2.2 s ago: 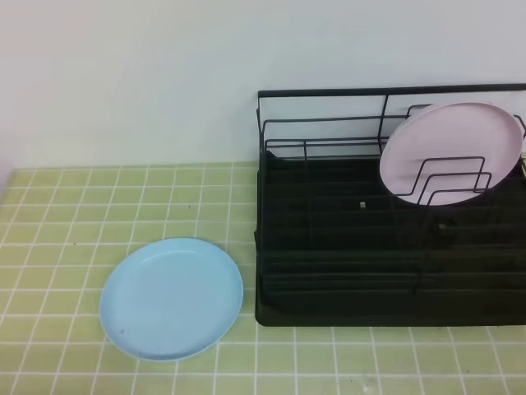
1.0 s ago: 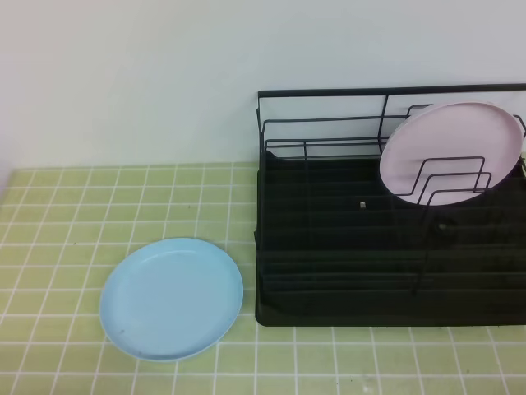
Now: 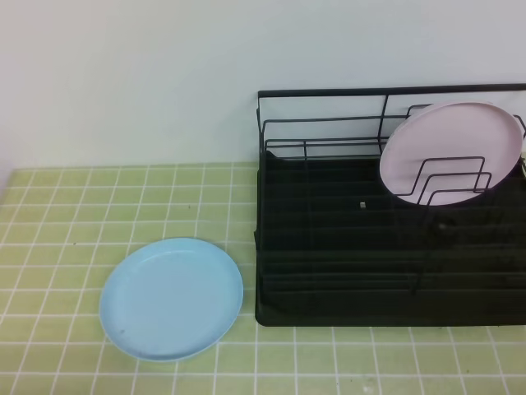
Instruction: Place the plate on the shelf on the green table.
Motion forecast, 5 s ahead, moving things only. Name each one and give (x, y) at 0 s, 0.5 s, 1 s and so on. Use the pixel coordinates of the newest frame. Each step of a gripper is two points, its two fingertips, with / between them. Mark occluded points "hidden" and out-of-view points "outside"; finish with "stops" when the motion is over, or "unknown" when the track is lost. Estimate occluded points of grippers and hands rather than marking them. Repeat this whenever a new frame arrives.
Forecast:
left gripper: outside outside outside outside outside outside outside (47, 247)/(44, 264) (110, 230)/(100, 254) (136, 255)/(113, 281) (145, 257)/(118, 283)

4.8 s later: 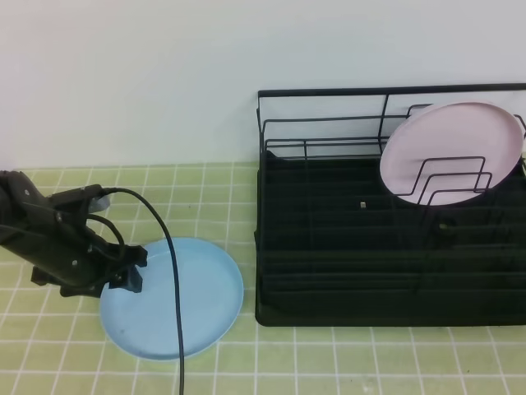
light blue plate: (172, 299) (178, 297) (177, 300) (167, 279) (153, 244) (236, 164) (401, 159) (519, 205) (524, 195) (521, 106) (495, 78)
left gripper: (145, 257)/(117, 284) (144, 258)/(120, 281) (142, 263)/(131, 271) (130, 241)/(121, 249) (112, 209)/(105, 216) (149, 137)/(144, 145) (275, 116)/(270, 122) (383, 135)/(374, 132) (413, 143)/(387, 125) (375, 163)/(335, 86) (104, 281)/(191, 25)

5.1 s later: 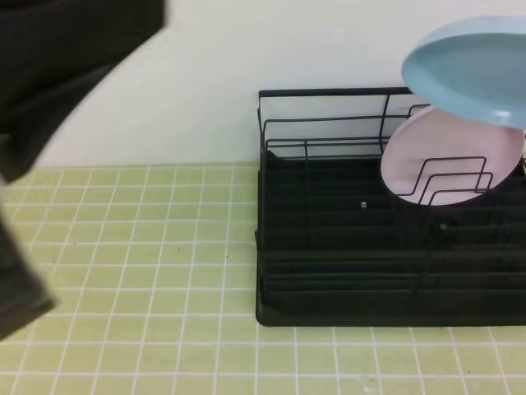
light blue plate: (490, 72) (463, 101) (460, 128) (459, 135) (456, 149) (455, 162) stops
left gripper: (49, 304)/(163, 12) (20, 314)/(39, 184) (48, 342)/(34, 243) (56, 350)/(41, 253) (56, 350)/(40, 254) (54, 350)/(37, 255) (53, 349)/(36, 256) (53, 351)/(36, 259) (53, 355)/(35, 266) outside outside
right gripper: outside (494, 72)/(496, 58) (481, 100)/(482, 87) (476, 107)/(478, 95) (472, 118)/(474, 108) (469, 126)/(471, 117) (465, 125)/(467, 116) (468, 125)/(465, 109) (482, 132)/(463, 96) outside outside

